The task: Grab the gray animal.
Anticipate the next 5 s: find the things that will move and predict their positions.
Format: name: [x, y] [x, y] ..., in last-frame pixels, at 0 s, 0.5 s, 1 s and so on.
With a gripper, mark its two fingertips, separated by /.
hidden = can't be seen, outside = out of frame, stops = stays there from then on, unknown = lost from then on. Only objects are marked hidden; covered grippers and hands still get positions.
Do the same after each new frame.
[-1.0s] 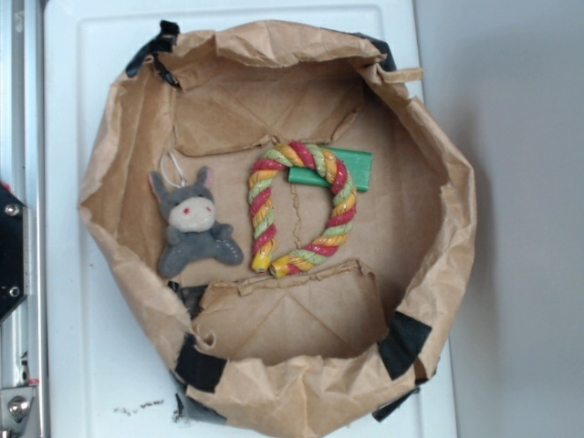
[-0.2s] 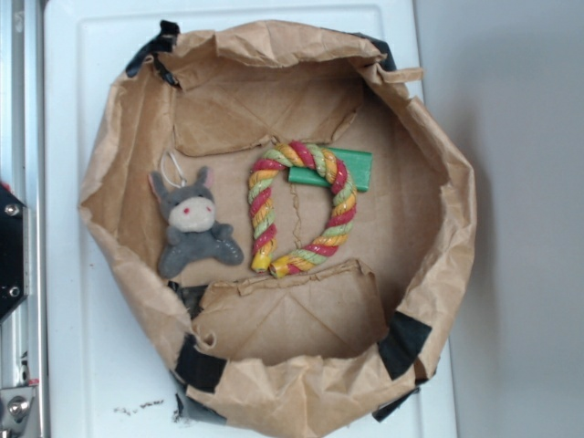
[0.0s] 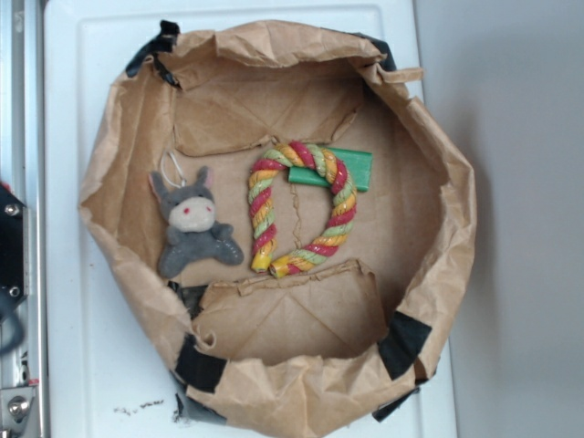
gray plush donkey: [194, 225] [194, 225] [194, 225] hidden hidden hidden hidden hidden [194, 226] [187, 235] hidden
black robot gripper: outside outside outside [172, 162]/[177, 290] [245, 157]/[244, 272] [249, 163]/[247, 271] [217, 183]/[212, 278] [201, 180]/[195, 258] [200, 216]/[188, 248] [191, 224]/[178, 256] [182, 224]/[172, 258]

